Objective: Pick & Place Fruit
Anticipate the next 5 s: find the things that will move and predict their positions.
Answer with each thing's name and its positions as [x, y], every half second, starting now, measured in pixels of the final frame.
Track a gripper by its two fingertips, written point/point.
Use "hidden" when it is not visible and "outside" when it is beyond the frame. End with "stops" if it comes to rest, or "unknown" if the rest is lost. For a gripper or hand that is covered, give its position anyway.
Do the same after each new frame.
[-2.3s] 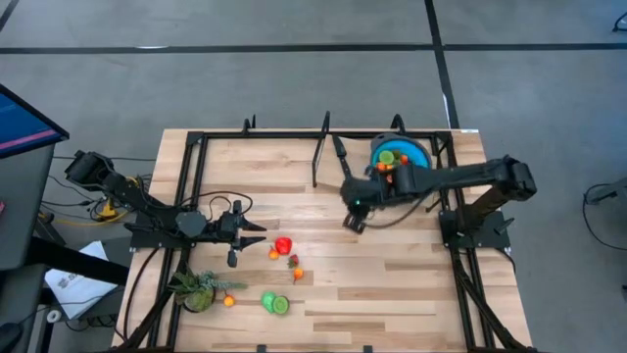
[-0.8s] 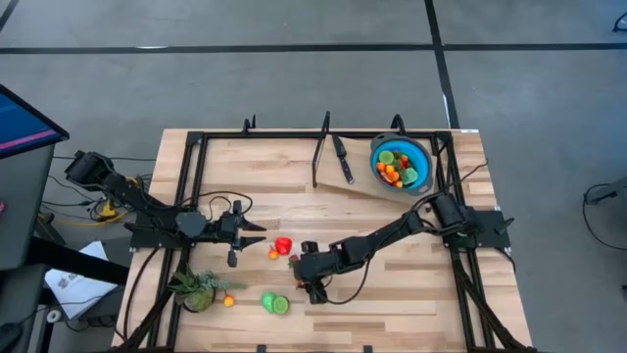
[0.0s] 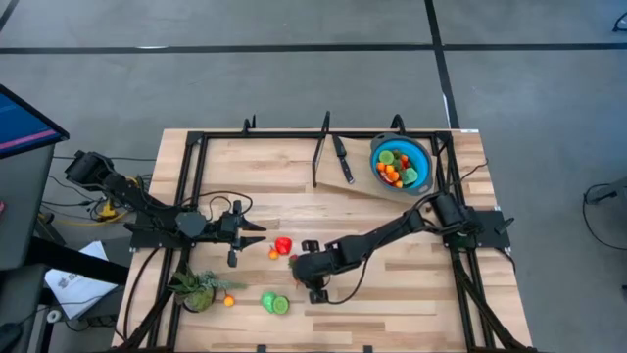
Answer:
robot's right gripper: [301, 281]/[300, 275] [308, 263]/[308, 256] [338, 226]/[338, 219] [344, 186]/[345, 181] [385, 166]/[387, 162] [393, 168]/[400, 159] [395, 166]/[401, 156] [395, 165]/[400, 158] [396, 163]/[398, 159] [383, 152]/[385, 149] [356, 165]/[358, 161]

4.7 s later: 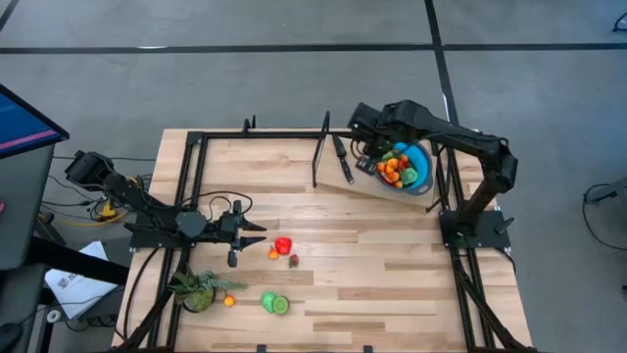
red strawberry: [293, 261] [293, 261] [293, 261] [293, 261] hidden [293, 261] [293, 261] [293, 261] [294, 259] hidden [309, 255]
robot's left gripper: [266, 231]/[266, 238] [266, 231]/[266, 237] [266, 233]/[265, 239] [262, 245]/[261, 252] stops
robot's right gripper: [371, 151]/[373, 148] [343, 177]/[345, 173] [300, 212]/[301, 207] [302, 250]/[303, 245] [297, 258]/[297, 258] [295, 264]/[295, 264] [297, 261]/[297, 261] [294, 262]/[294, 252] [290, 268]/[289, 249] [291, 270]/[290, 252] [293, 264]/[292, 248]

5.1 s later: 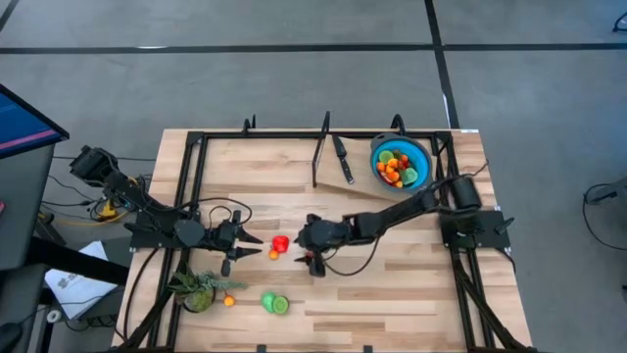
robot's right gripper: [294, 261]/[294, 244] [320, 255]/[320, 238] [311, 264]/[311, 247] [311, 264]/[310, 248] [311, 264]/[310, 247] [310, 258]/[309, 246] [309, 255]/[309, 250] [308, 254]/[308, 249] [310, 254]/[309, 248] [316, 252]/[316, 247] [310, 258]/[308, 241]

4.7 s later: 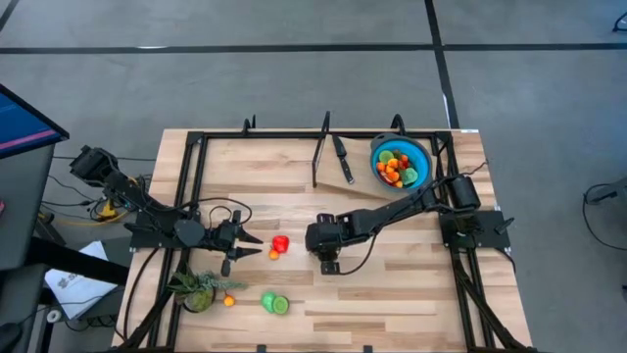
red strawberry: hidden [317, 252] hidden hidden hidden hidden [317, 242] [298, 230] hidden hidden hidden
robot's right gripper: [316, 254]/[315, 247] [310, 259]/[309, 241] [309, 261]/[308, 243] [306, 265]/[305, 248] [308, 254]/[308, 250] [309, 252]/[309, 252] [326, 231]/[326, 231] [326, 232]/[326, 232] [297, 242]/[297, 232] [292, 238]/[292, 218] [291, 239]/[288, 222]

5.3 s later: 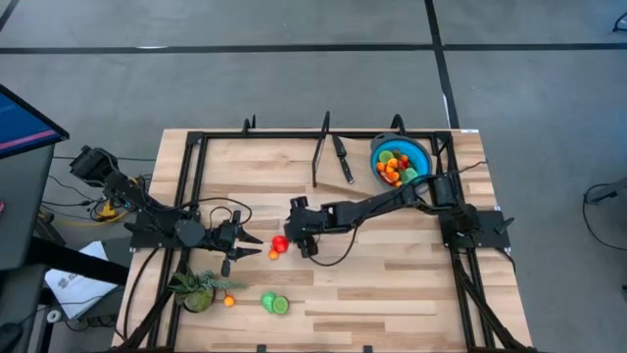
robot's left gripper: [262, 244]/[261, 251] [262, 244]/[261, 251] [262, 244]/[261, 251] [262, 244]/[261, 251] [262, 244]/[261, 251] [262, 244]/[261, 251] [262, 244]/[261, 251] [262, 244]/[261, 251] [263, 244]/[261, 251] [264, 231]/[264, 238] [265, 224]/[266, 231]
robot's right gripper: [290, 235]/[287, 219] [291, 235]/[288, 225] [291, 237]/[289, 228] [299, 230]/[298, 224] [320, 233]/[320, 232] [326, 253]/[326, 253] [331, 282]/[331, 282] [350, 277]/[350, 277] [347, 249]/[347, 249] [348, 209]/[349, 209] [341, 198]/[351, 197]

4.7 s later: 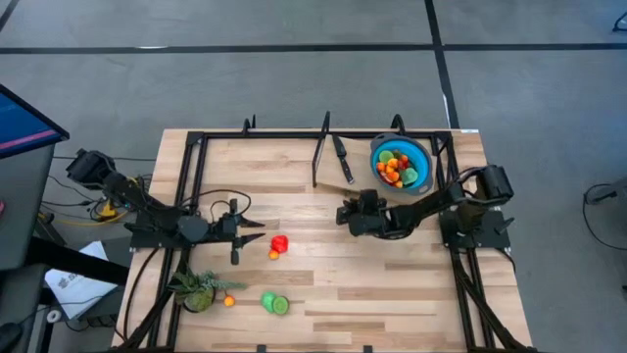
robot's right gripper: [344, 201]/[349, 200] [341, 198]/[350, 197] [344, 196]/[350, 195] [347, 192]/[350, 192] [348, 197]/[348, 197] [337, 216]/[337, 216] [372, 203]/[372, 203] [408, 184]/[408, 184] [407, 175]/[416, 170] [362, 192]/[366, 186] [339, 189]/[342, 182]

